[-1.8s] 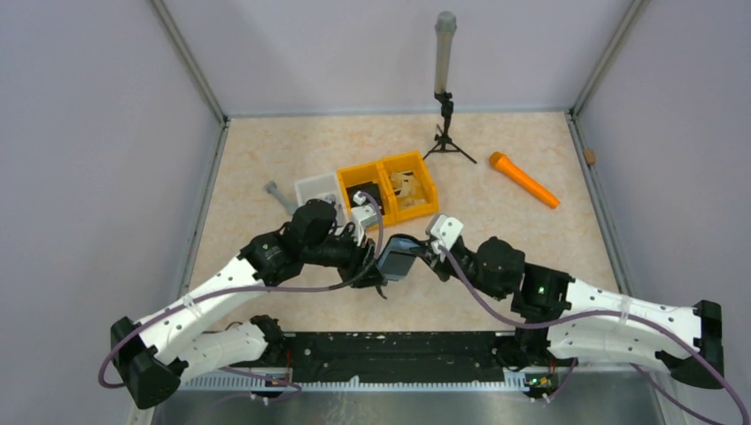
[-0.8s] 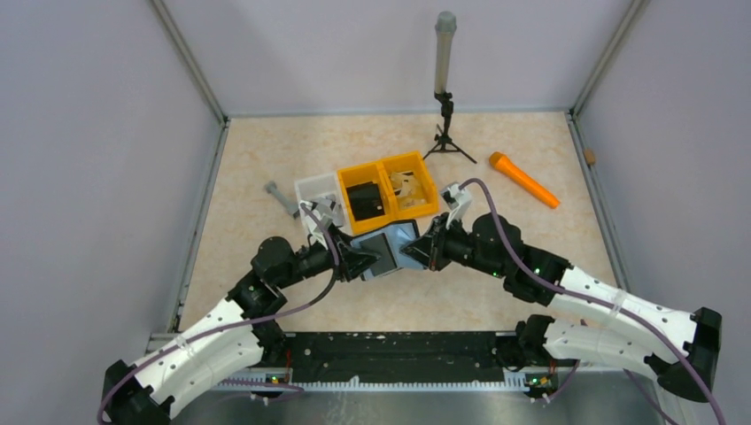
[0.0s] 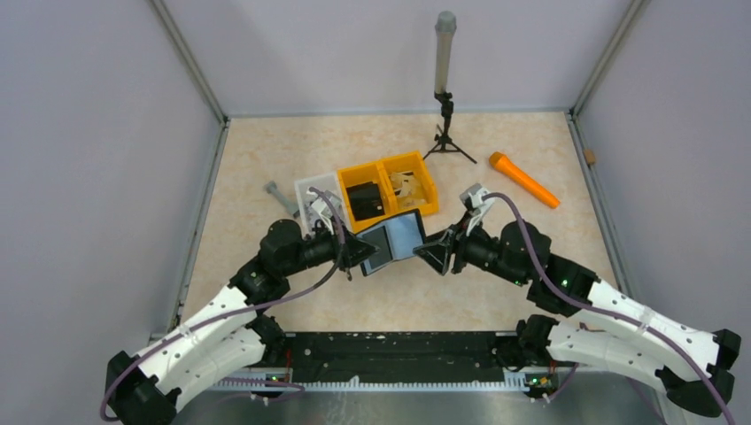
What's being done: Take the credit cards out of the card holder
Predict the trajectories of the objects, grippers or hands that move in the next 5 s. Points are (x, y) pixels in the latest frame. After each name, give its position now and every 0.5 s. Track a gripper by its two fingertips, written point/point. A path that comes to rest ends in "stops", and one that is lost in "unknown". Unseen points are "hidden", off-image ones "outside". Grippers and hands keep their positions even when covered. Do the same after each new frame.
card holder with blue sleeves: (390, 242) (399, 249) (404, 251) (407, 252) (407, 253) (407, 253) (406, 252) (404, 250) (403, 251) (403, 252) (394, 262)
black credit card: (375, 248) (385, 252) (389, 255) (390, 256) (390, 256) (391, 257) (389, 256) (388, 255) (387, 255) (387, 257) (381, 262)
robot's left gripper: (379, 247)/(379, 247) (390, 251)/(391, 252) stops
robot's right gripper: (414, 248)/(423, 238) (392, 253)/(399, 246) (397, 245)/(401, 240) (398, 246)/(400, 243) (399, 246)/(403, 241) (400, 245)/(406, 239) (396, 247)/(400, 242) (397, 241)/(397, 240) (395, 243)/(397, 240) (395, 244)/(395, 241) (395, 269)/(395, 260)

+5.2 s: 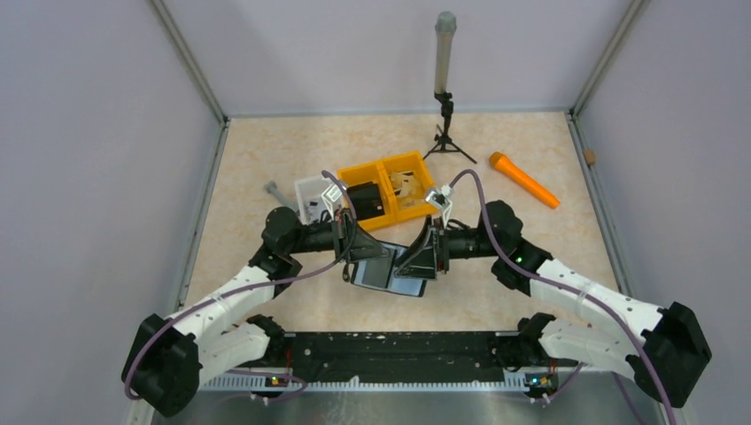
card holder with blue sleeves: (390, 268) (388, 264) (388, 258) (387, 252) (386, 249) stops
black credit card: (378, 265) (378, 263) (376, 257) (374, 251) (371, 246) (370, 243) (369, 243) (368, 244) (370, 247) (374, 251) (378, 248)
robot's left gripper: (390, 251)/(390, 251) (389, 247)/(389, 247) (387, 239)/(387, 239) (384, 230)/(384, 230) (386, 226)/(386, 226) (383, 222)/(383, 222) (382, 224)/(383, 224) (382, 223)/(383, 225) (380, 225)/(381, 226) (377, 223)/(377, 224) (377, 226)/(376, 229)
robot's right gripper: (394, 273)/(394, 265) (391, 268)/(392, 262) (390, 257)/(391, 253) (388, 248)/(388, 245) (383, 245)/(385, 243) (380, 241)/(381, 239) (381, 244)/(383, 240) (378, 240)/(378, 238) (374, 239)/(374, 239) (379, 239)/(379, 239) (384, 235)/(384, 235)

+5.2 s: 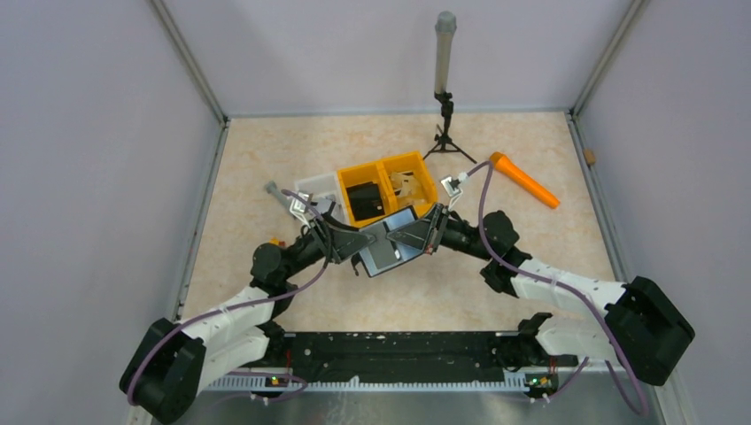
robot's left gripper: (376, 231)/(375, 235) (381, 245)/(380, 247) (380, 249)/(380, 249) (379, 248)/(378, 249) (378, 248)/(378, 248) (380, 247)/(380, 247) (379, 244)/(379, 244) (381, 248)/(381, 248) stops

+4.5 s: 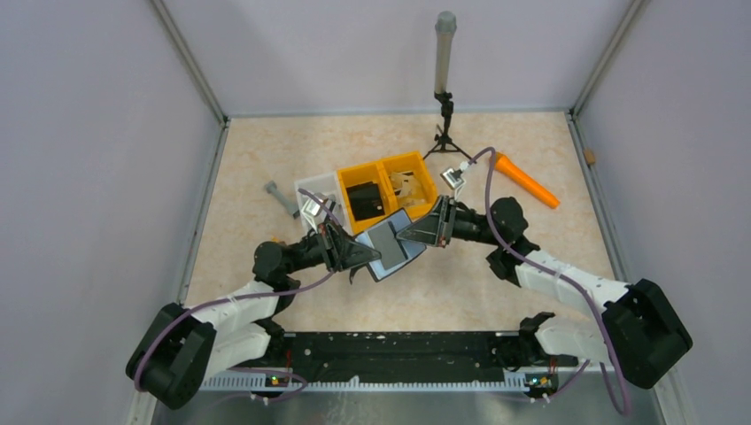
card holder with blue sleeves: (390, 244) (391, 245) (393, 246) (392, 249) (390, 252) (387, 254) (390, 251) (387, 251) (384, 250) (370, 253) (330, 227)
black credit card: (388, 245) (389, 246) (391, 247) (392, 250) (394, 251) (396, 251) (399, 249) (399, 247) (400, 244) (403, 238) (393, 215)
gold credit card: hidden hidden hidden hidden (387, 254) (385, 256) (386, 255) (385, 253) (383, 251) (373, 252) (340, 224)
robot's left gripper: (381, 252)/(381, 252) (382, 251)/(382, 251) (381, 254)/(381, 254) (381, 258)/(381, 258) (380, 260)/(380, 260) (378, 261)/(378, 261) (378, 260)/(378, 260) (376, 259)/(376, 259) (377, 259)/(377, 259) (368, 261)/(368, 261) (331, 233)/(331, 233)
robot's right gripper: (396, 235)/(395, 235) (397, 236)/(396, 236) (393, 240)/(393, 239) (393, 245)/(393, 245) (400, 244)/(400, 244) (403, 242)/(403, 242) (405, 243)/(405, 242) (403, 246)/(402, 245) (405, 243)/(405, 243) (415, 234)/(415, 234) (395, 216)/(395, 216)

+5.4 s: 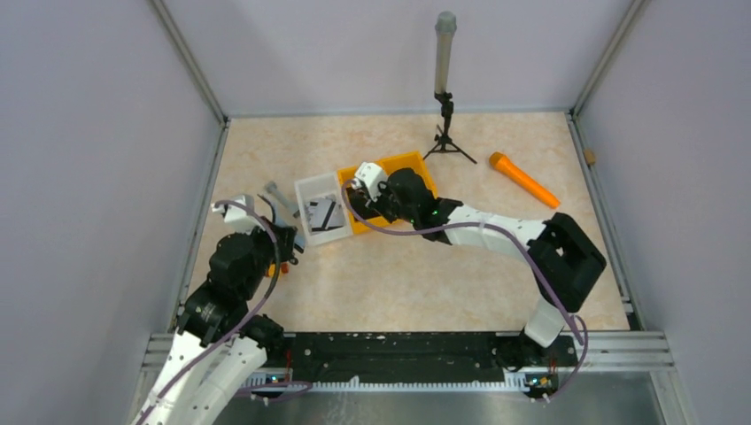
card holder with blue sleeves: (282, 223) (280, 223) (283, 223) (317, 227) (359, 231) (369, 231) (367, 234) (365, 240) (370, 238) (373, 222) (375, 212)
gold credit card: hidden hidden hidden hidden (365, 228) (374, 228) hidden hidden (386, 227) (389, 212) (391, 201)
robot's left gripper: (293, 227)/(293, 227) (288, 230)/(288, 230) (292, 231)/(292, 231) (315, 231)/(315, 231) (361, 241)/(361, 241) (366, 238)/(366, 238) (368, 236)/(368, 236) (368, 244)/(368, 244) (369, 246)/(369, 246) (368, 228)/(368, 228) (371, 217)/(371, 217)
robot's right gripper: (373, 202)/(373, 202) (365, 188)/(365, 188) (362, 205)/(362, 178) (375, 189)/(392, 158) (384, 234)/(399, 213) (369, 256)/(384, 239) (374, 249)/(385, 236) (399, 235)/(415, 224) (399, 235)/(415, 226) (404, 208)/(404, 220) (412, 195)/(401, 215)

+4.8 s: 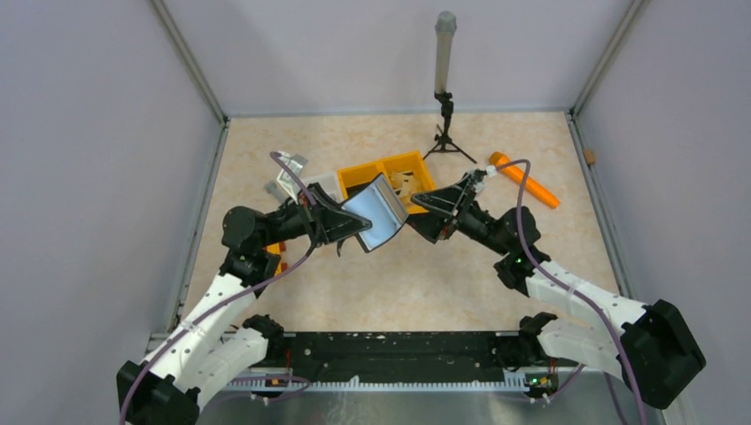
card holder with blue sleeves: (374, 212) (375, 211) (379, 208) (386, 207) (392, 209) (394, 216) stops
gold credit card: (391, 202) (392, 200) (396, 197) (401, 197) (405, 201) (403, 211) (400, 216) (398, 216) (396, 217) (395, 220) (396, 224)
robot's left gripper: (370, 220)/(370, 220) (371, 217)/(371, 217) (367, 220)/(367, 220) (371, 220)/(371, 220) (357, 216)/(367, 220) (378, 223)/(381, 224) (391, 225)/(393, 226) stops
robot's right gripper: (412, 196)/(403, 215) (412, 192)/(401, 211) (410, 194)/(404, 203) (405, 197)/(403, 198) (414, 198)/(414, 199) (410, 212)/(410, 212) (399, 217)/(399, 217) (395, 218)/(396, 218) (403, 214)/(403, 213) (407, 211)/(407, 211) (408, 212)/(408, 212)

